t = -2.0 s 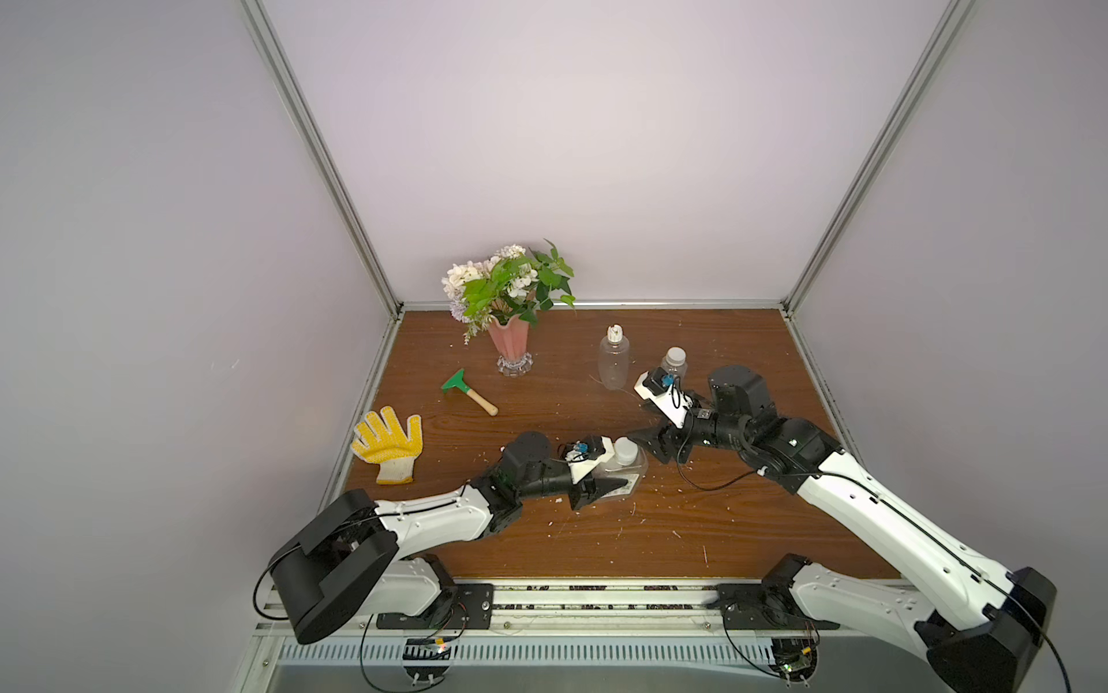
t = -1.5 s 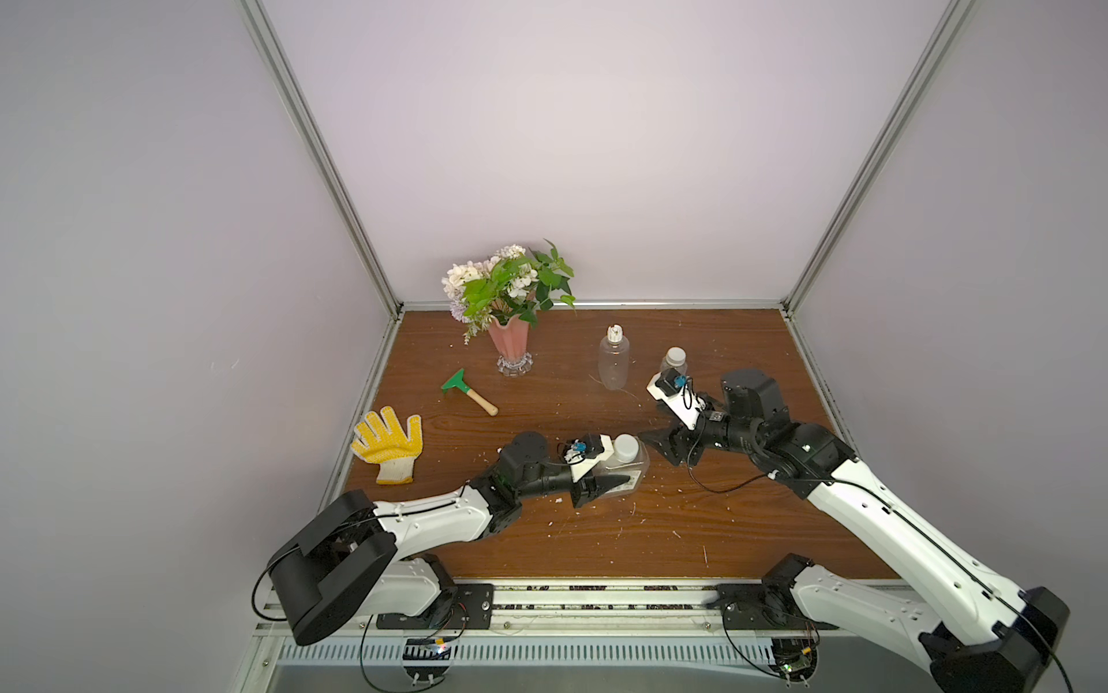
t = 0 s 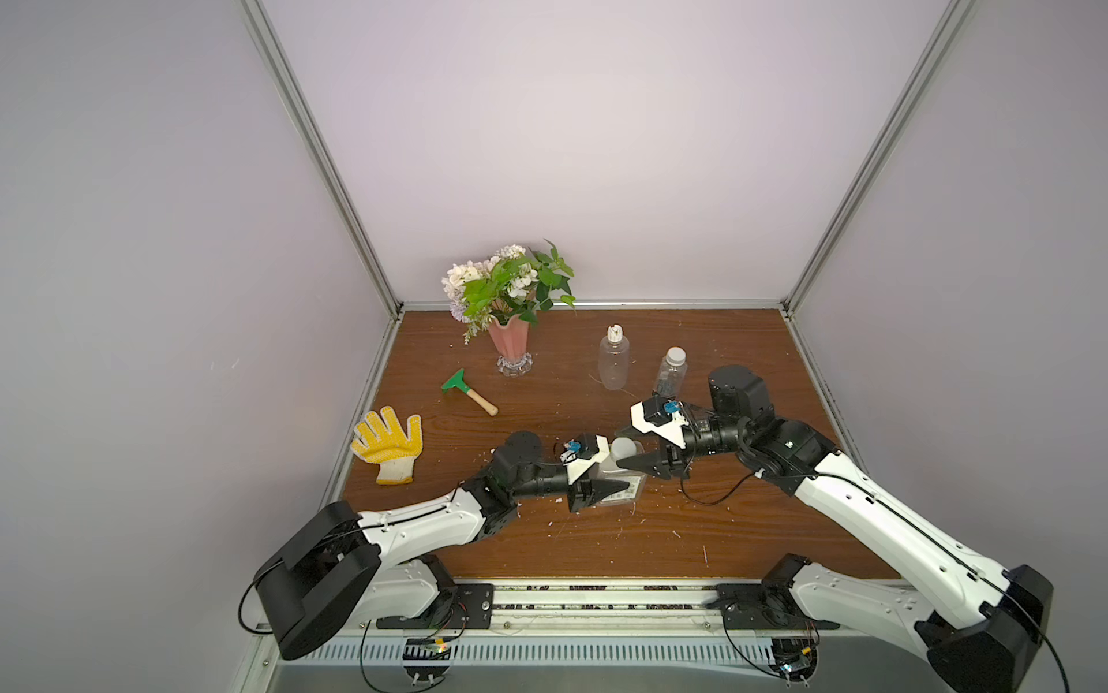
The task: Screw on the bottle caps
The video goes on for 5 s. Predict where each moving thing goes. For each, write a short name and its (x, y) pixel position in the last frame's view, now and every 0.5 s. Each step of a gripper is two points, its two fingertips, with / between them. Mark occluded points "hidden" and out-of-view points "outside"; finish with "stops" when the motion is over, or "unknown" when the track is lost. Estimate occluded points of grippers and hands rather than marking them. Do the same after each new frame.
square clear bottle: (618, 476) (618, 476) (612, 464) (610, 453) (612, 445) (611, 442) (605, 443) (596, 440) (585, 435) stops
white bottle cap: (623, 449) (623, 449) (619, 436) (621, 426) (629, 421) (646, 447) (687, 531) (709, 567) (720, 570) stops
robot's left gripper: (621, 462)/(627, 484) (620, 462)/(626, 484) (613, 448)/(622, 468) (612, 437)/(622, 456) (613, 430)/(624, 449) (612, 432)/(623, 452) (609, 433)/(619, 453) (594, 428)/(606, 445) (584, 426)/(597, 443) stops
robot's right gripper: (617, 465)/(615, 436) (616, 462)/(615, 437) (610, 445)/(615, 425) (610, 437)/(619, 415) (629, 436)/(644, 399) (642, 435)/(656, 395) (643, 431)/(662, 395) (657, 439)/(681, 422) (673, 479)/(697, 479) (687, 538)/(715, 544) (681, 531)/(728, 545)

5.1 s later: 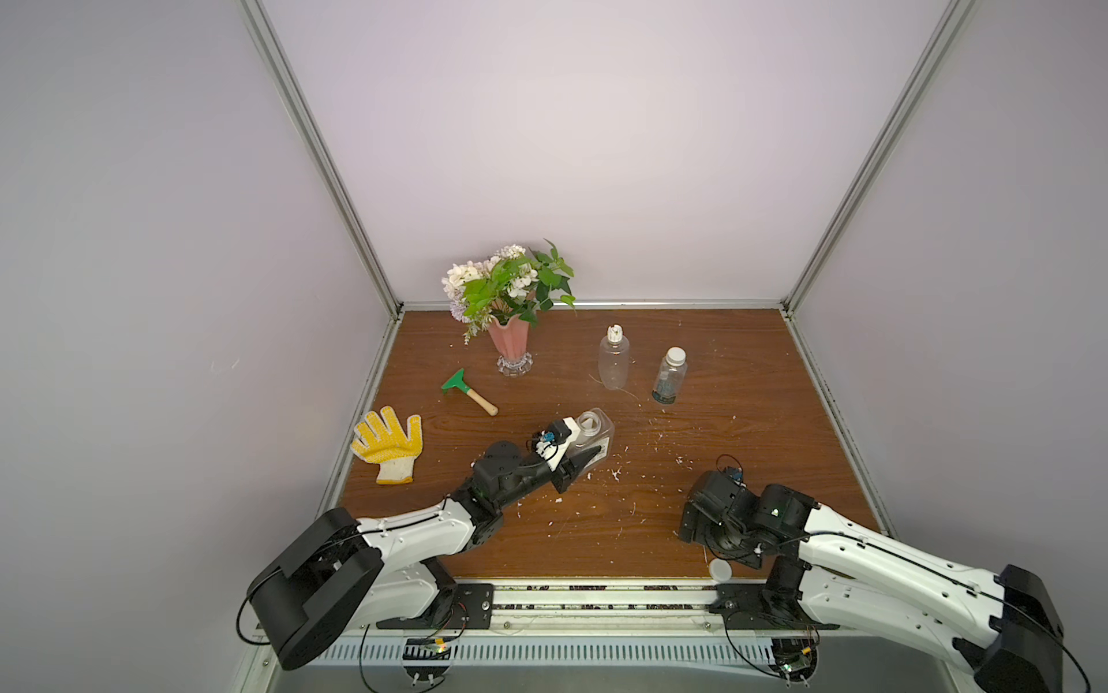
square clear bottle: (587, 438) (590, 442) (590, 443) (592, 445) (593, 448) (605, 456) (615, 462) stops
white bottle cap: (720, 570) (720, 570) (720, 570) (706, 554) (689, 533) hidden hidden hidden hidden hidden (625, 450)
robot's left gripper: (586, 430)/(598, 448) (588, 433)/(600, 451) (588, 434)/(600, 451) (588, 434)/(600, 451) (589, 435)/(601, 453) (602, 446)/(611, 465) (621, 461)/(629, 480) (620, 455)/(632, 478) (609, 457)/(625, 486) stops
robot's right gripper: (681, 530)/(728, 547) (690, 547)/(737, 569) (694, 559)/(735, 581) (698, 563)/(722, 576) (686, 552)/(706, 560) (648, 459)/(667, 458) (660, 440)/(678, 434) (668, 436)/(687, 430) (666, 435)/(685, 429) (653, 444)/(672, 437) (622, 448)/(639, 440)

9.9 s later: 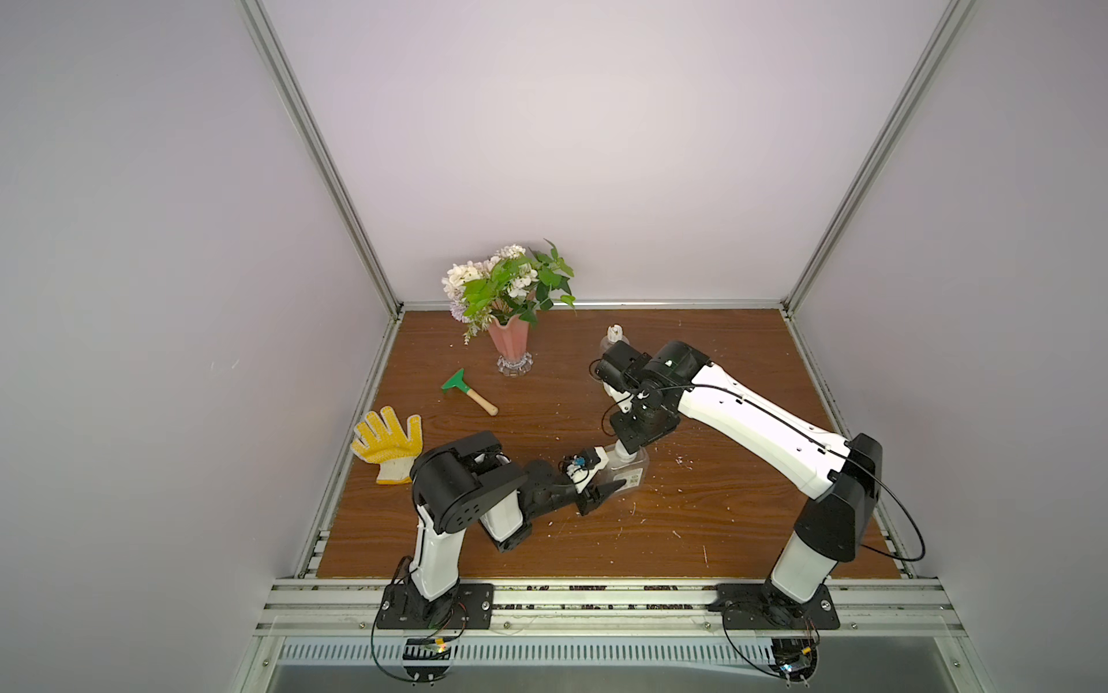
robot's right gripper: (625, 443)/(646, 431) (628, 449)/(648, 437) (623, 442)/(643, 431) (621, 443)/(641, 433) (624, 443)/(641, 434) (627, 437)/(642, 431) (629, 407)/(649, 397) (664, 396)/(702, 364) (645, 458)/(648, 404) (633, 464)/(630, 424) (630, 463)/(627, 430)

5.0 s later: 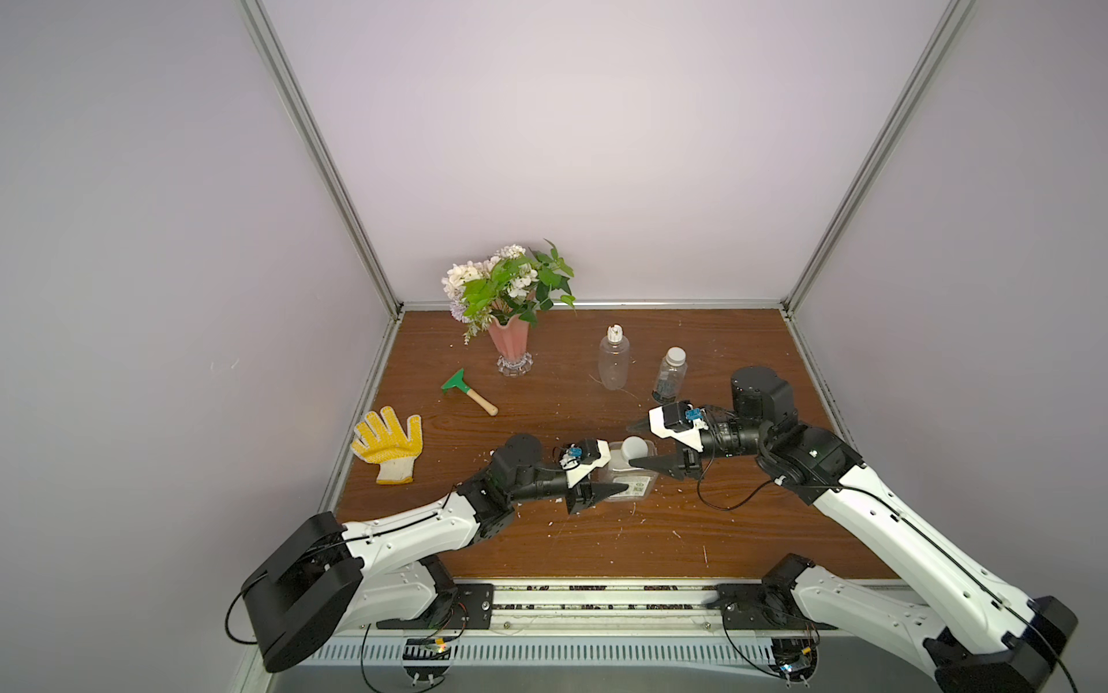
square clear bottle: (630, 473) (630, 473) (627, 473) (625, 466) (628, 463) (627, 463) (627, 463) (627, 463) (626, 459) (625, 453) (623, 446)
white bottle cap: (634, 449) (635, 449) (632, 449) (630, 444) (630, 442) (632, 442) (632, 440) (632, 440) (632, 436) (633, 428) (634, 421)
robot's left gripper: (620, 462)/(626, 486) (620, 462)/(626, 486) (617, 462)/(624, 486) (614, 456)/(622, 479) (617, 453)/(625, 476) (617, 454)/(625, 477) (617, 454)/(625, 476) (617, 454)/(625, 476) (616, 454)/(624, 476) (613, 443)/(623, 463) (616, 433)/(627, 452)
robot's right gripper: (630, 463)/(627, 430) (629, 462)/(627, 437) (627, 461)/(625, 438) (628, 456)/(628, 434) (633, 464)/(633, 420) (625, 461)/(625, 420) (626, 457)/(625, 425) (626, 455)/(625, 428) (625, 453)/(625, 430) (619, 439)/(626, 419) (618, 427)/(631, 412)

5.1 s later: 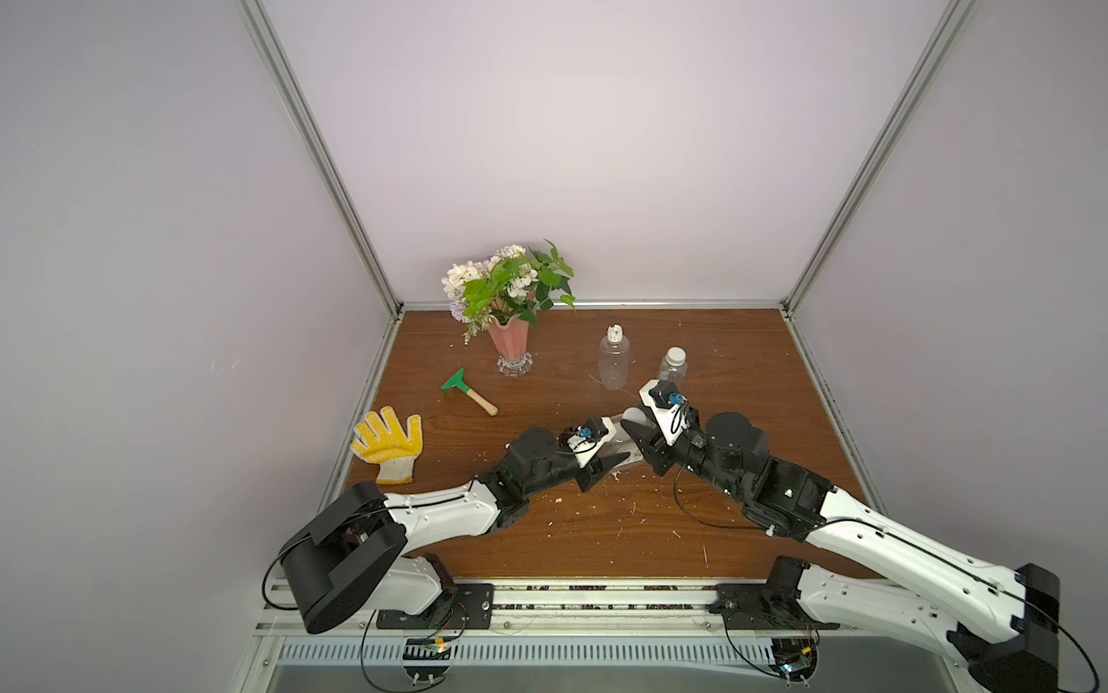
square clear bottle: (623, 445) (620, 442) (616, 438) (621, 464) (621, 471) (621, 471) (621, 471) (618, 469) (611, 459) (613, 454) (616, 449)
white bottle cap: (634, 419) (625, 418) (616, 416) (624, 442) (625, 448) (625, 449) (625, 449) (624, 447) (619, 437) (619, 432) (621, 428)
robot's left gripper: (616, 433)/(627, 452) (615, 424)/(627, 440) (606, 432)/(618, 450) (613, 455)/(620, 477) (614, 461)/(620, 483) (614, 461)/(620, 483) (613, 462)/(619, 484) (611, 460)/(618, 481) (605, 451)/(613, 471) (603, 442)/(613, 461) (606, 437)/(616, 455)
robot's right gripper: (618, 426)/(632, 411) (617, 439)/(651, 407) (645, 449)/(668, 400) (621, 468)/(617, 415) (616, 469)/(610, 431) (615, 463)/(611, 437) (615, 464)/(611, 440) (612, 459)/(610, 436) (601, 446)/(605, 426) (601, 433)/(609, 417) (623, 452)/(641, 405)

